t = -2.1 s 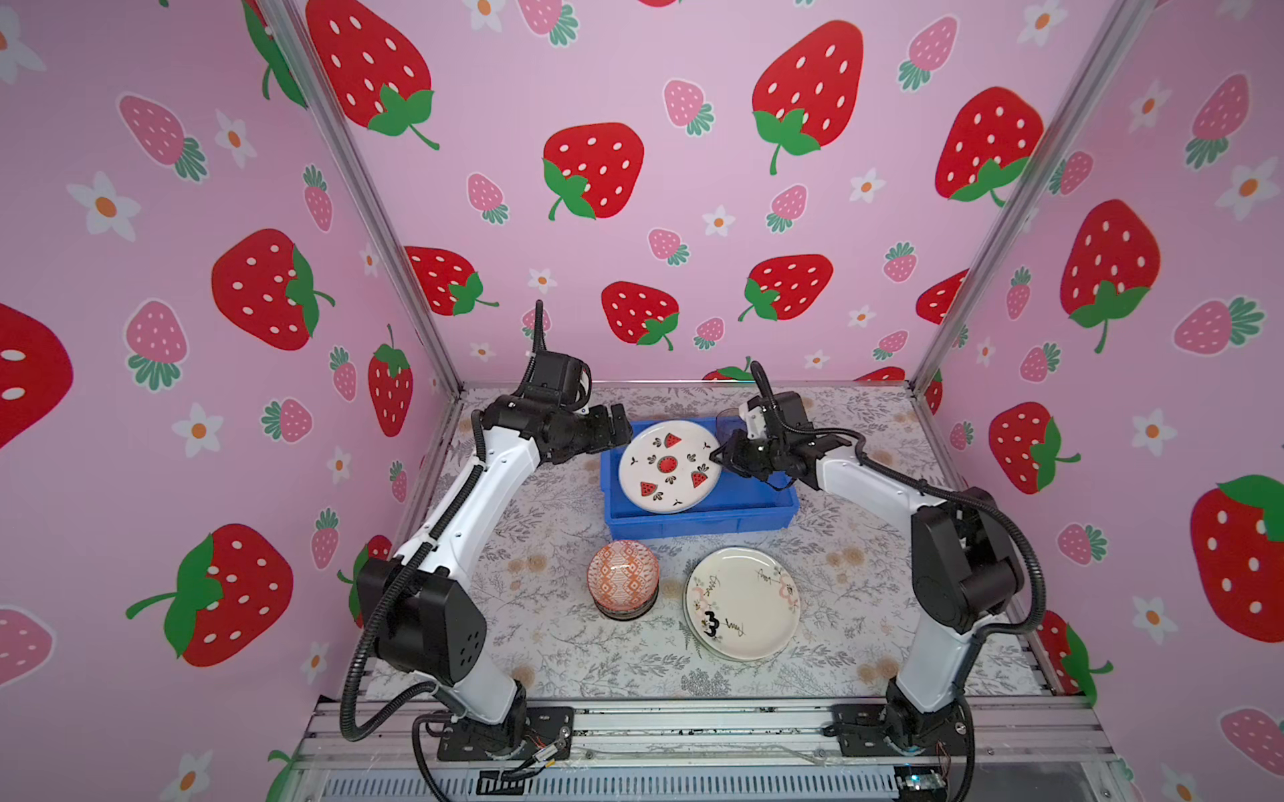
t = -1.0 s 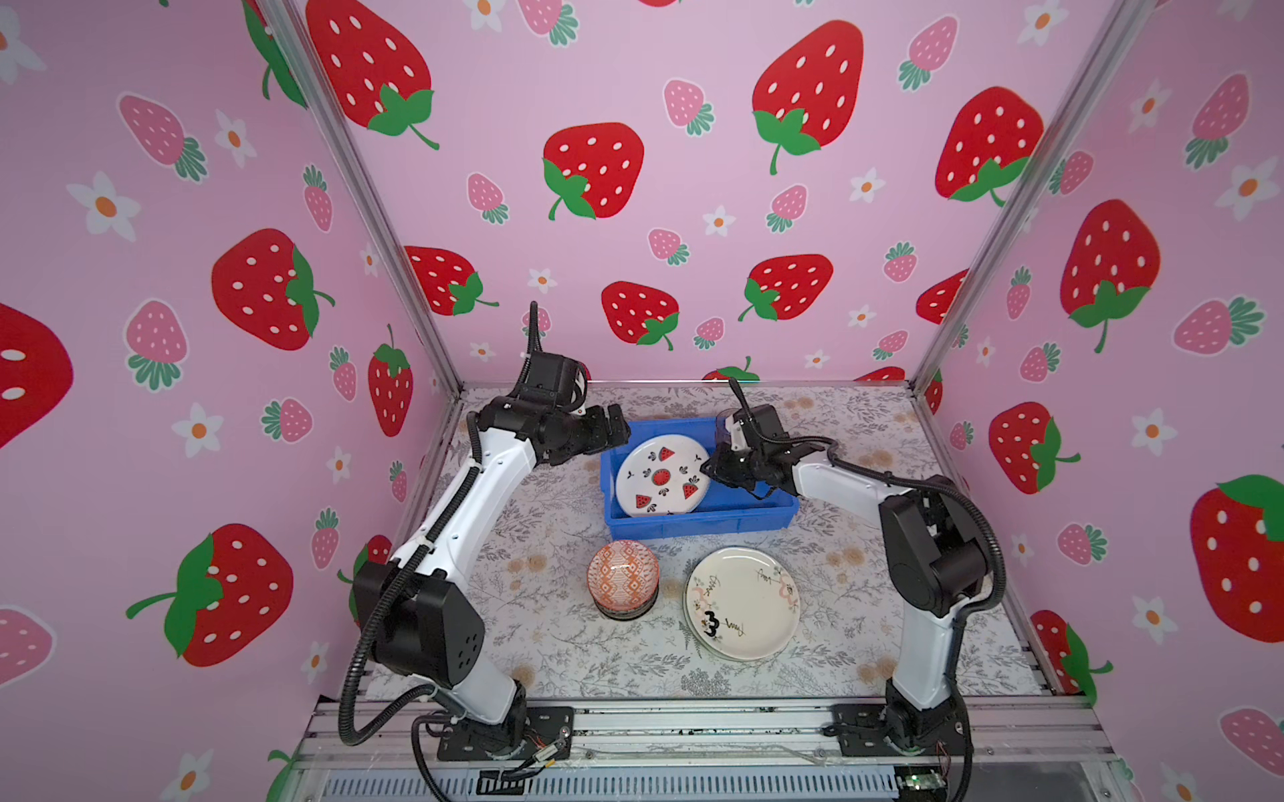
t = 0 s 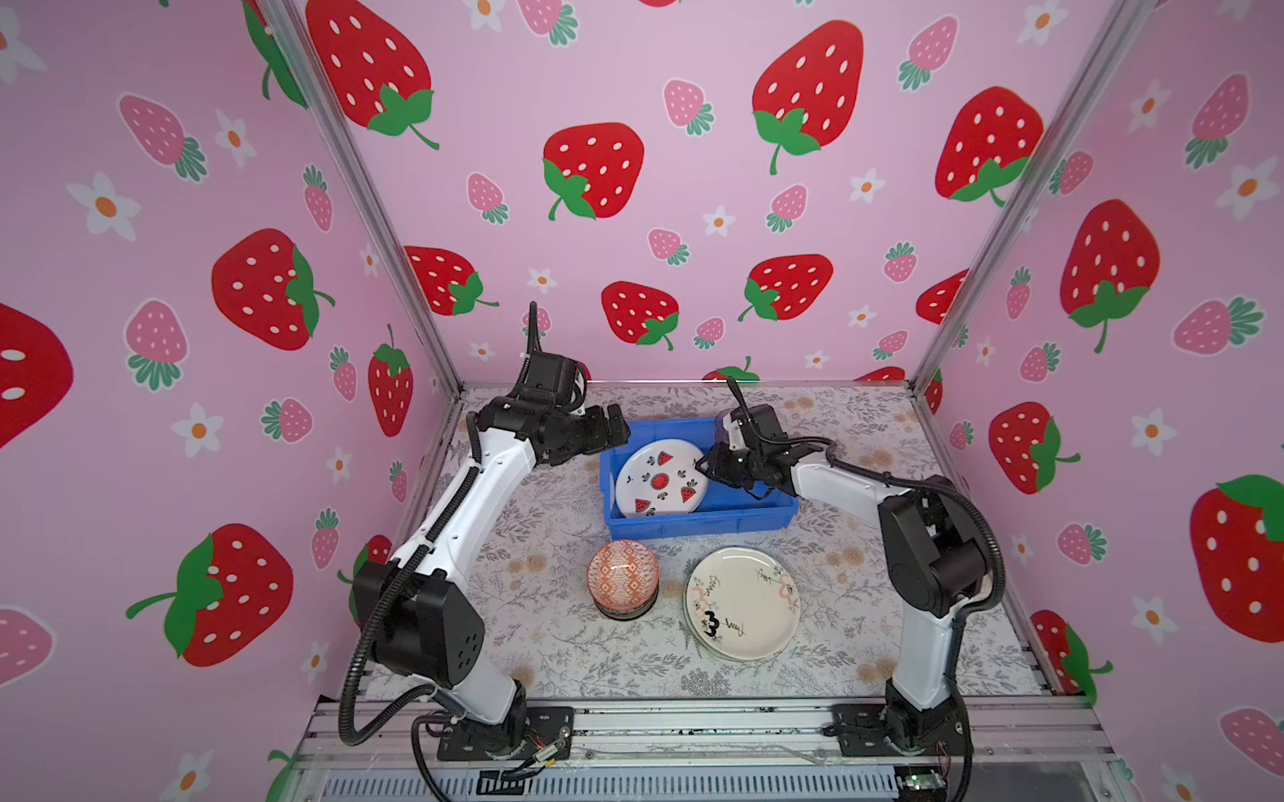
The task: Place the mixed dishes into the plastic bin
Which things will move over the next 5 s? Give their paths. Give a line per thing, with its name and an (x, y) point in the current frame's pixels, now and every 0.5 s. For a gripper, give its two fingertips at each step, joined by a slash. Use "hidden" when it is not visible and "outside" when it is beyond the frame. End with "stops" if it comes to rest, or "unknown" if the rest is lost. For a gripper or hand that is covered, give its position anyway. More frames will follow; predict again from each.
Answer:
robot's left gripper: (582, 442)/(626, 429) (583, 443)/(627, 429) (583, 443)/(627, 429) (583, 443)/(627, 429) (583, 443)/(627, 429) (580, 445)/(624, 431) (602, 469)/(650, 453) (690, 556)/(744, 550) (704, 583)/(756, 572) (696, 594)/(746, 582) (690, 595)/(738, 582)
robot's right gripper: (694, 463)/(704, 467) (696, 469)/(707, 474) (696, 469)/(708, 474) (695, 469)/(710, 475) (701, 468)/(718, 473) (708, 443)/(743, 450) (753, 476)/(794, 485) (779, 540)/(816, 550) (777, 581)/(809, 595) stops

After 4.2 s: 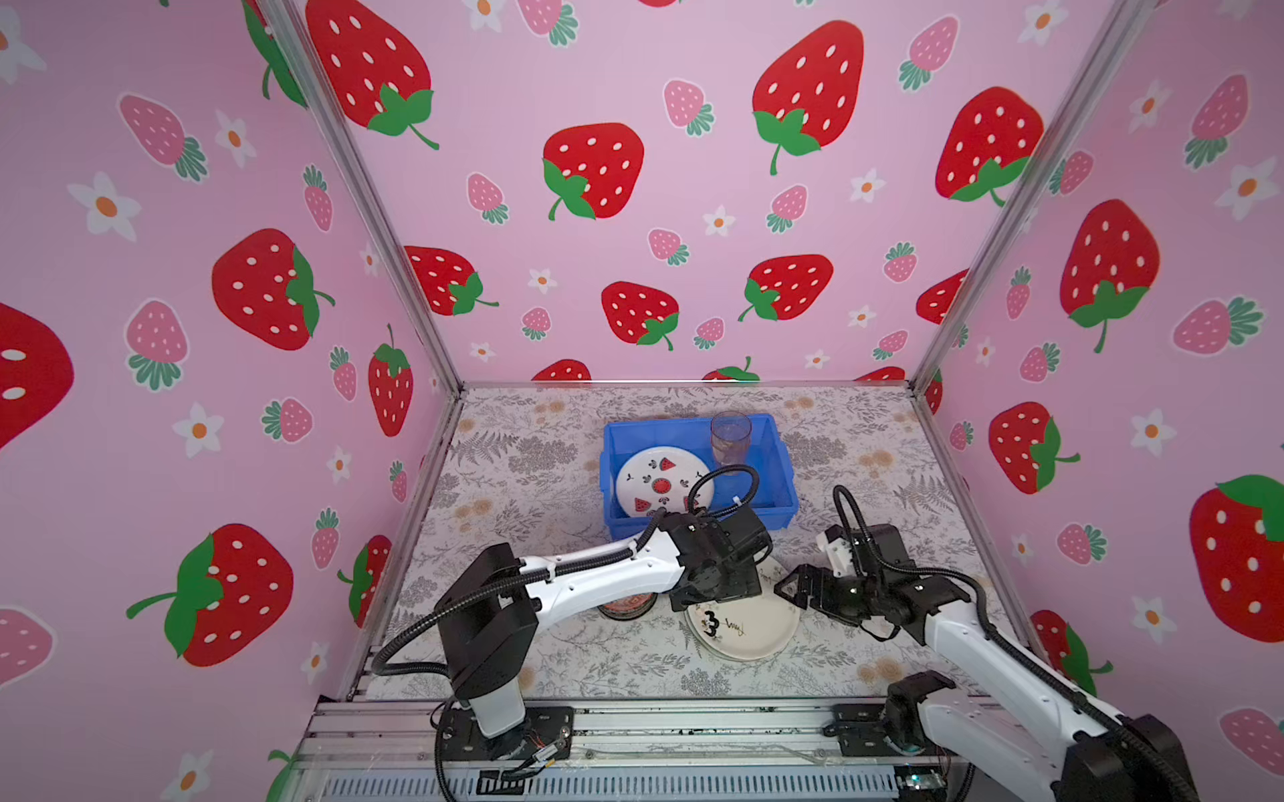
cream plate with floral pattern: (742, 604) (743, 604) (744, 604) (744, 604) (752, 602) (763, 599) (771, 597) stops
robot's right gripper: (776, 586)/(807, 600) (774, 583)/(803, 598) (772, 584)/(800, 597) (774, 584)/(799, 596) (776, 583)/(799, 594) (787, 581)/(807, 592) (795, 580)/(815, 590) stops

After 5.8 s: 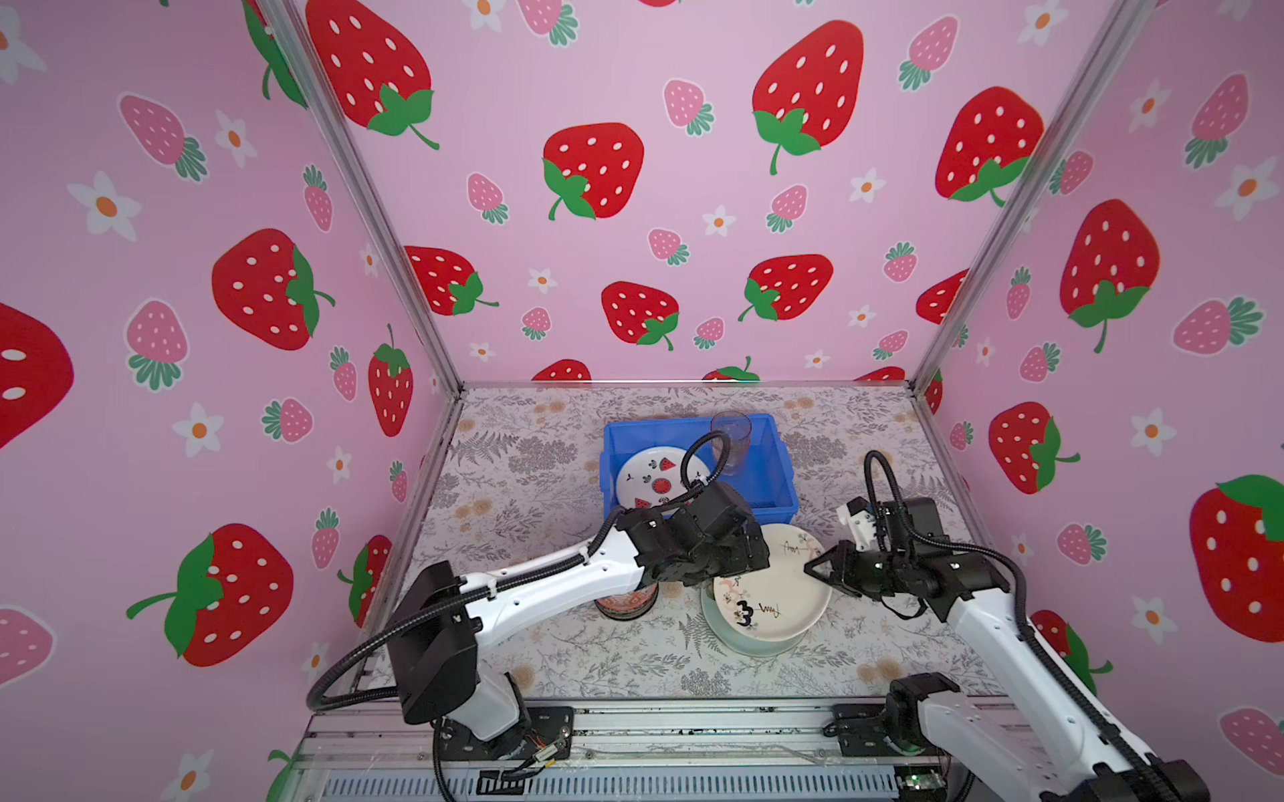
cream plate with floral pattern: (772, 581) (760, 535) (728, 495) (685, 475) (674, 475) (664, 475) stops
robot's left gripper: (719, 559)/(768, 547) (628, 504)/(673, 484) (557, 450)/(604, 428) stops
robot's right gripper: (804, 567)/(807, 569) (792, 518)/(795, 520) (758, 476)/(760, 478) (714, 463)/(717, 465) (694, 460)/(696, 462) (690, 467)/(692, 469) (686, 468)/(689, 470) (682, 466)/(690, 471) (680, 466)/(694, 473) stops

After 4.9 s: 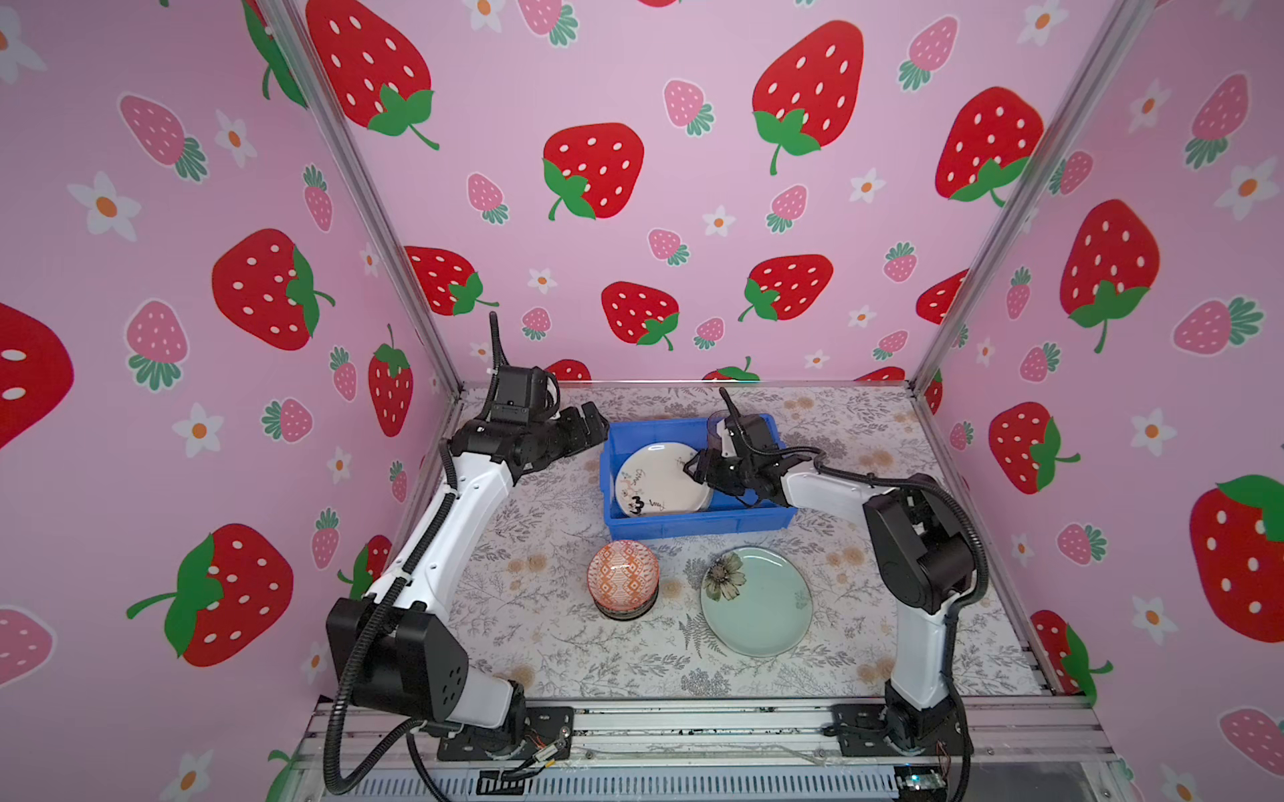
robot's left gripper: (562, 441)/(603, 422) (562, 441)/(604, 423) (562, 441)/(604, 423) (562, 442)/(604, 423) (562, 442)/(604, 423) (610, 471)/(657, 459) (702, 540)/(753, 535) (700, 571)/(749, 564) (701, 581)/(749, 573) stops
robot's right gripper: (683, 465)/(701, 474) (684, 465)/(704, 474) (689, 464)/(711, 473) (700, 457)/(723, 466) (722, 432)/(759, 444) (779, 472)/(819, 484) (794, 541)/(828, 555) (789, 582)/(819, 598) stops

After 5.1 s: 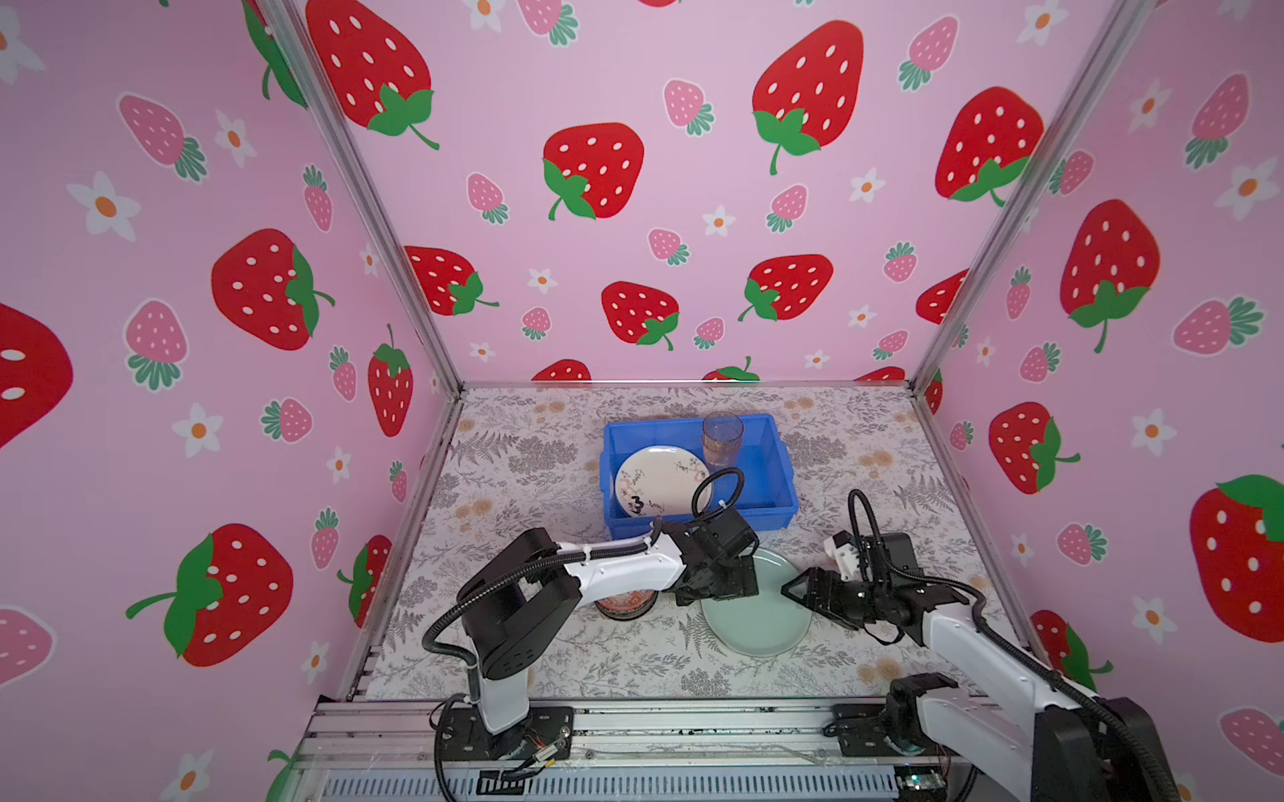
pale green plate with flower: (756, 599) (761, 599) (765, 599) (767, 597) (769, 590) (771, 567) (762, 525) (718, 485) (683, 473) (672, 473) (660, 473)
robot's left gripper: (706, 587)/(752, 579) (711, 588)/(758, 580) (716, 591)/(762, 581) (719, 594)/(765, 583) (720, 592)/(766, 580) (720, 574)/(767, 563) (666, 528)/(709, 510) (573, 475)/(614, 450) (556, 448)/(597, 426) stops
robot's right gripper: (783, 586)/(809, 601) (782, 585)/(805, 598) (787, 586)/(803, 597) (794, 584)/(802, 590) (801, 580)/(804, 582) (809, 557)/(811, 558) (798, 509)/(800, 511) (751, 471)/(752, 472) (705, 450)/(707, 451) (692, 456)/(694, 457) (688, 458)/(692, 460)

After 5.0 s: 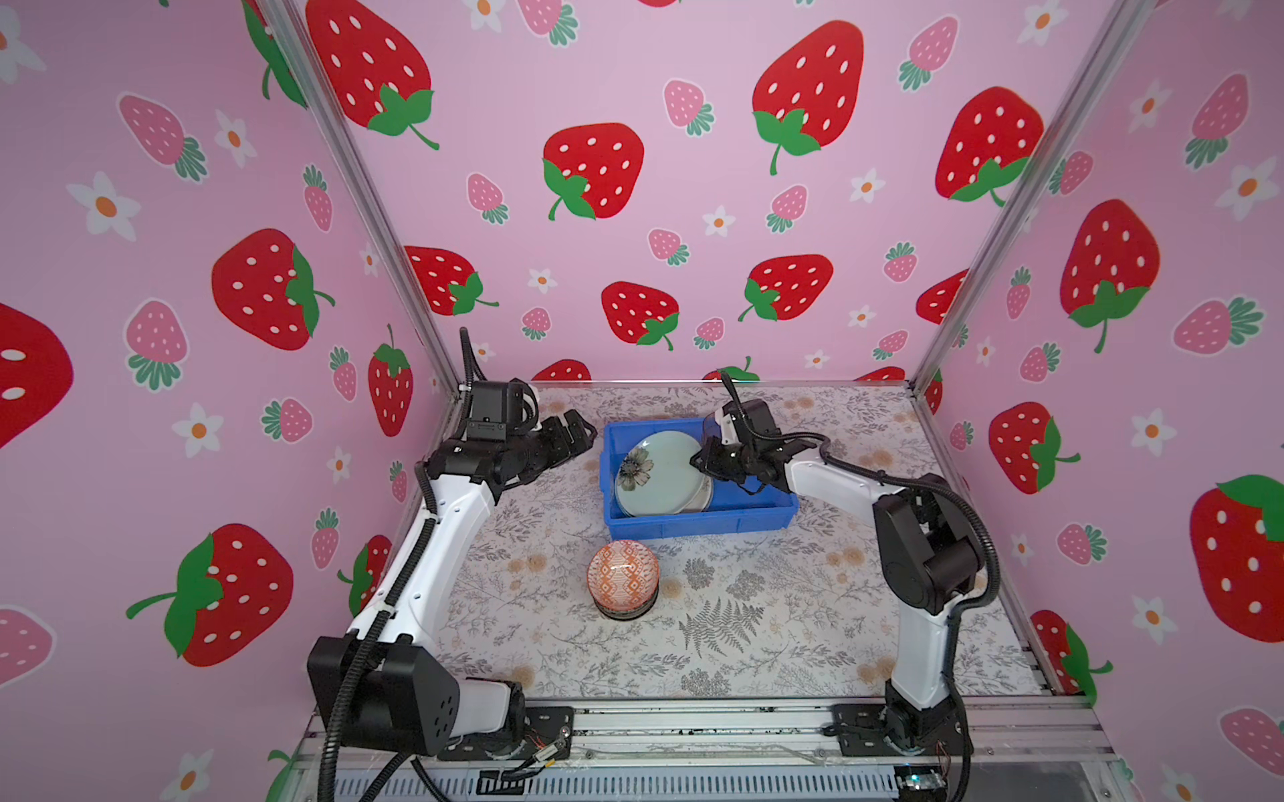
robot's left gripper: (552, 452)/(591, 430) (551, 453)/(590, 431) (551, 453)/(590, 431) (551, 453)/(590, 431) (551, 453)/(590, 431) (546, 453)/(586, 432) (532, 494)/(575, 468) (567, 563)/(610, 543) (566, 571)/(610, 551) (538, 567)/(579, 541) (568, 575)/(606, 554)
robot's right gripper: (688, 458)/(692, 460) (687, 458)/(696, 462) (684, 461)/(700, 467) (684, 462)/(704, 467) (685, 461)/(708, 467) (694, 435)/(722, 440) (710, 440)/(751, 441) (722, 497)/(760, 491) (678, 562)/(716, 550) (647, 569)/(683, 559) (664, 551)/(700, 544)

